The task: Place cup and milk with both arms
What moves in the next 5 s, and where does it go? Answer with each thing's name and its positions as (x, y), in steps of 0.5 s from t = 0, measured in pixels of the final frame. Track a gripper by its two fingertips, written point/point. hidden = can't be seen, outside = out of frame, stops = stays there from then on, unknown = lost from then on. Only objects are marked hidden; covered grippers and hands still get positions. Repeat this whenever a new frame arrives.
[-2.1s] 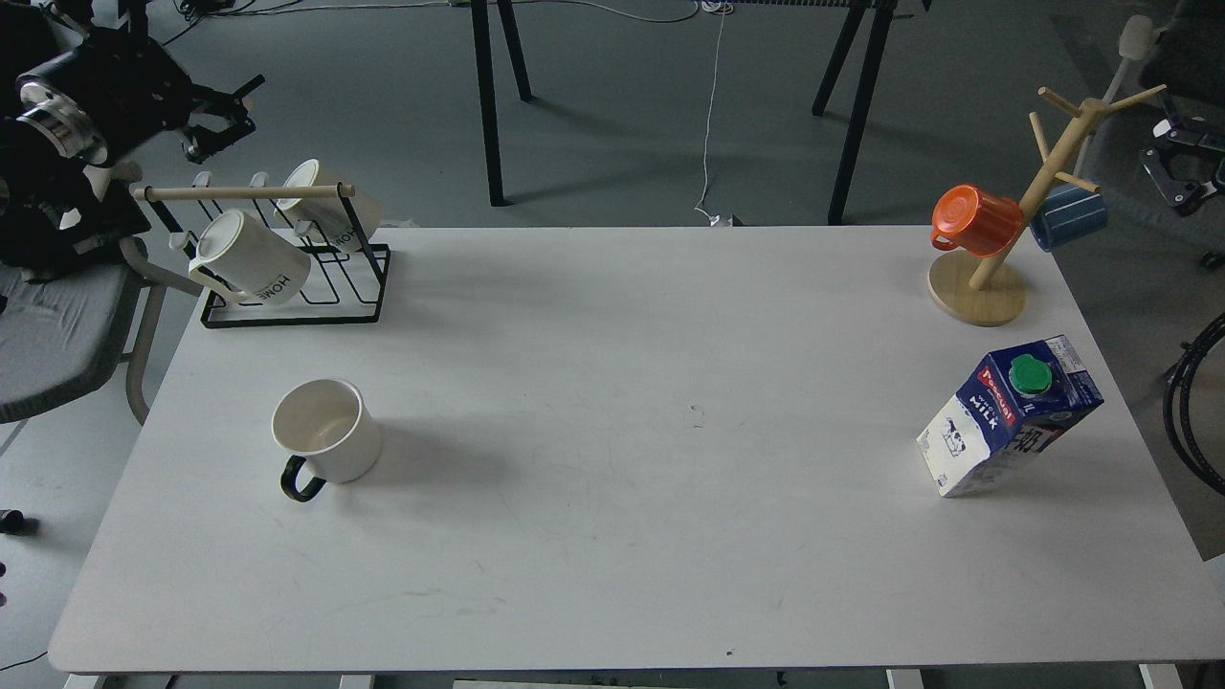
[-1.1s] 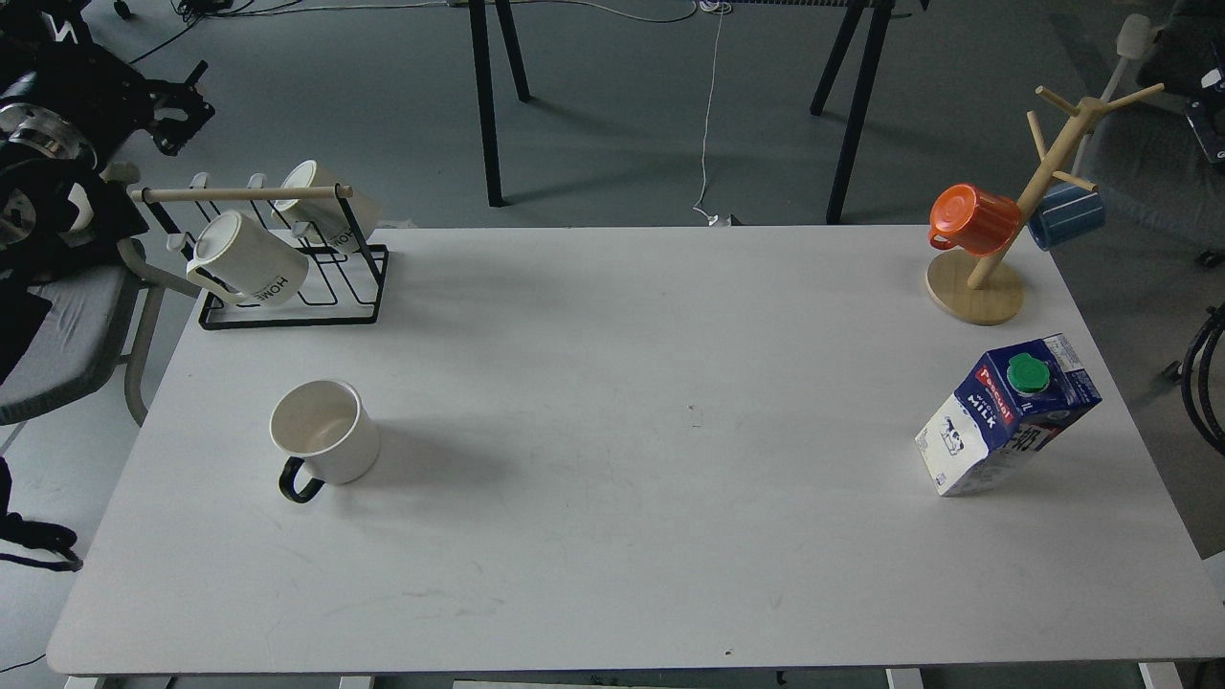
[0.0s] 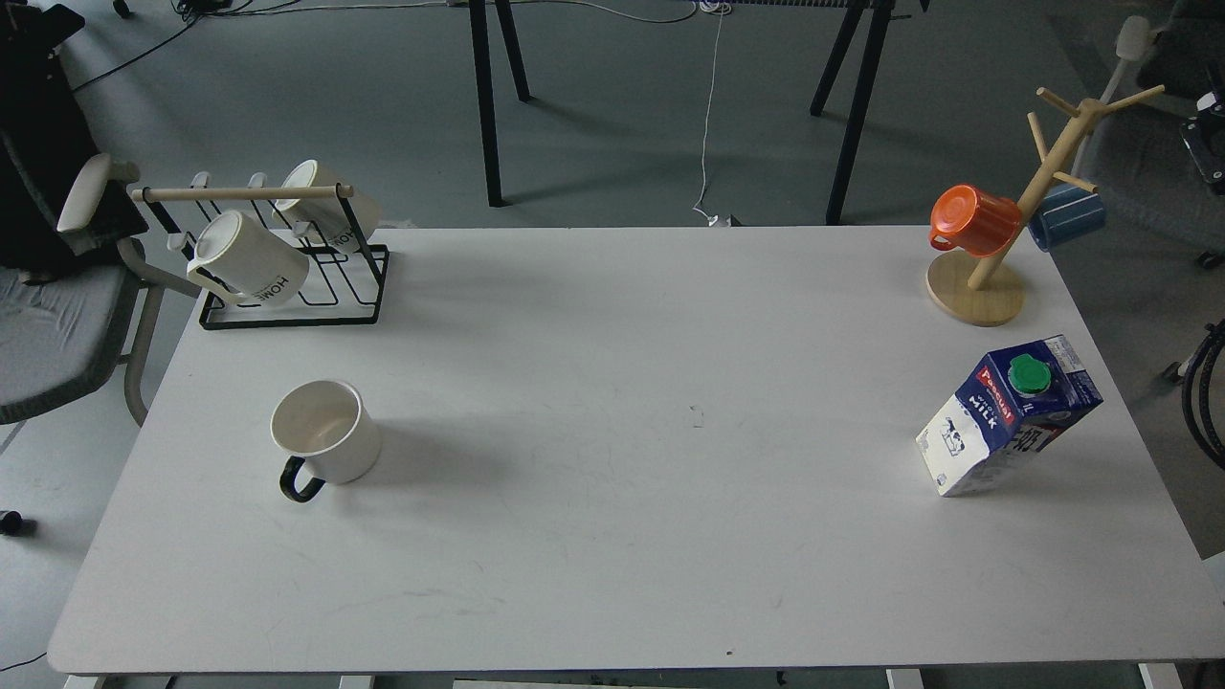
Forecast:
white mug with black handle: (325, 434) (325, 434) (325, 434) (325, 434) (325, 434) (325, 434) (324, 435) (321, 431) (391, 388) (554, 400) (631, 463)
left gripper: outside (281, 207)/(274, 195) (287, 254)/(282, 242) (292, 318)/(294, 305) (296, 381)/(307, 368) (304, 423)/(320, 409) (310, 433)/(329, 414) (300, 435)/(326, 409) (351, 388)/(378, 360) (512, 394)/(548, 367) (593, 455)/(629, 428)
right gripper: (1185, 132)/(1208, 98) (1187, 158)/(1205, 121) (1192, 181)/(1209, 143) (1196, 186)/(1213, 149) (1200, 191)/(1217, 155) (1202, 193)/(1219, 157) outside outside outside outside outside

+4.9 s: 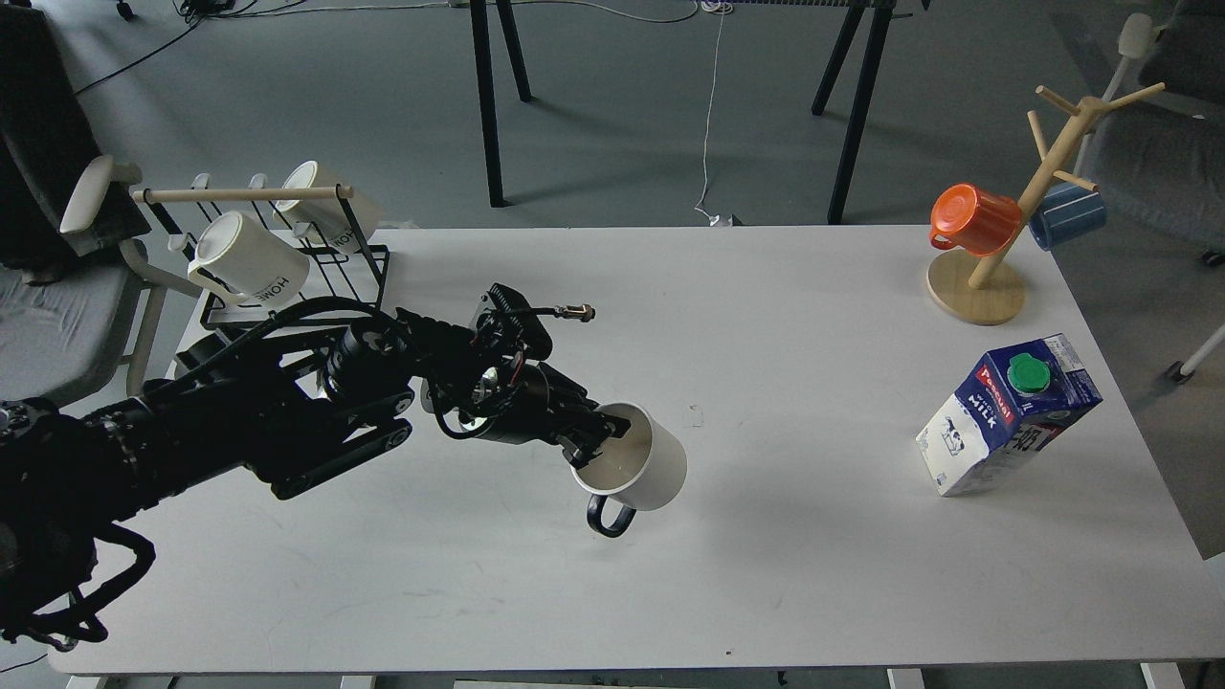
left gripper: (591, 454)/(628, 425) (595, 457)/(632, 434) (628, 425)/(653, 410) (492, 143)/(503, 88) (284, 121)/(234, 46) (178, 115)/(97, 31) (213, 136)/(137, 56) (229, 157)/(155, 78) (235, 170)/(167, 92) (236, 181)/(169, 104) (240, 197)/(176, 122)
right gripper: outside outside outside outside outside outside (1057, 536)/(1152, 509) (993, 514)/(1083, 487) (975, 493)/(1064, 466) (968, 466)/(1058, 443) (955, 448)/(1041, 435)

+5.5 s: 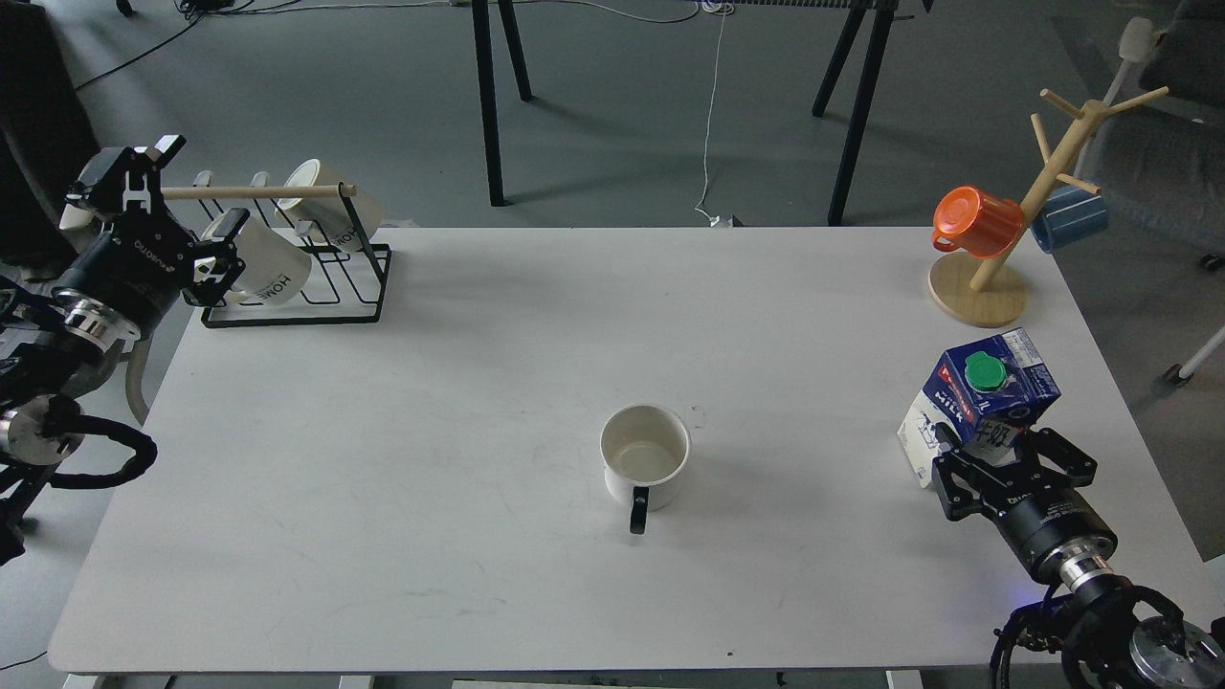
blue and white milk carton: (978, 408) (952, 353) (862, 299) (802, 363) (774, 396) (752, 417) (743, 412) stops
left gripper: (243, 212)/(182, 140) (244, 217)/(183, 144) (251, 224)/(189, 153) (249, 236)/(188, 166) (249, 239)/(186, 170) (249, 244)/(187, 173) (247, 245)/(186, 176) (247, 245)/(186, 176) (243, 251)/(181, 180) (240, 252)/(178, 181) (226, 241)/(163, 168)
right gripper: (942, 431)/(1024, 427) (922, 375)/(1002, 369) (831, 325)/(913, 320) (772, 385)/(847, 384) (745, 419)/(818, 419) (720, 443)/(793, 441) (707, 449)/(788, 428) (706, 462)/(789, 429) (728, 488)/(813, 450) (976, 416)/(1071, 366) (1083, 256)/(1097, 207)

